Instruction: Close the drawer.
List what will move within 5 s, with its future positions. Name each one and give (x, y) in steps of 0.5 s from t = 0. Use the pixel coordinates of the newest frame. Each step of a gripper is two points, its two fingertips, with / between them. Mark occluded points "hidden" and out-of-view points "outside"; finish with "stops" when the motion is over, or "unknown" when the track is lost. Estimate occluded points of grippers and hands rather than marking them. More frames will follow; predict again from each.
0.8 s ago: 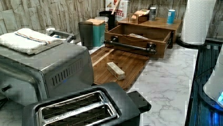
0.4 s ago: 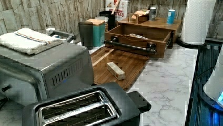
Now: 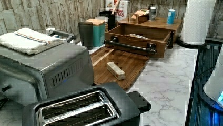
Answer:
wooden drawer with black handle: (139, 39) (139, 39) (139, 39) (139, 39) (140, 38) (142, 37) (144, 35) (145, 34) (147, 32) (148, 31) (148, 31)
robot gripper: outside outside (99, 21)/(101, 20) (105, 41)/(107, 41) (112, 46)/(114, 45) (119, 46)/(121, 45) (126, 46)/(128, 46) (130, 44)/(132, 44) (132, 40)/(134, 40) (133, 38)/(136, 38) (133, 38)/(136, 38)

